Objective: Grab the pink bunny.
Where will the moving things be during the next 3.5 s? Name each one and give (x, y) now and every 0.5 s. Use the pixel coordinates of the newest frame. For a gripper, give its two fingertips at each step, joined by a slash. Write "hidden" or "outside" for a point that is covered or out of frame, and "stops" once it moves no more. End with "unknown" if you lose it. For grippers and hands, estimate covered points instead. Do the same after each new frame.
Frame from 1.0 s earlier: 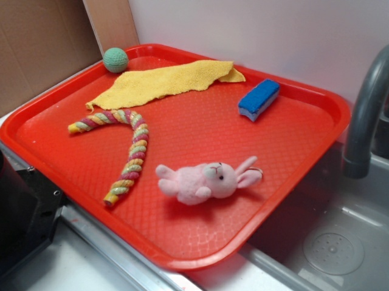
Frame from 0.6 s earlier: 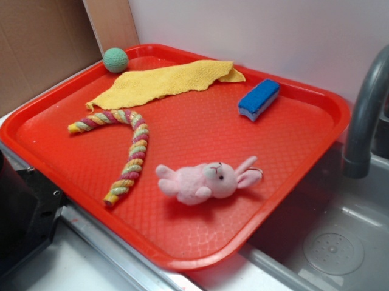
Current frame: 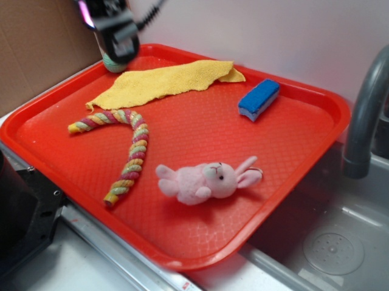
pink plush bunny: (205, 181) (205, 181) (205, 181) (216, 178) (227, 176) (239, 173) (164, 124) (87, 76)
robot's right gripper: (105, 29)/(125, 52) (159, 57)/(156, 87) (203, 111)/(201, 151) (220, 148)/(214, 200) (180, 156)/(179, 203) (231, 173)/(231, 207) (187, 140)/(189, 170) (69, 75)/(85, 97)

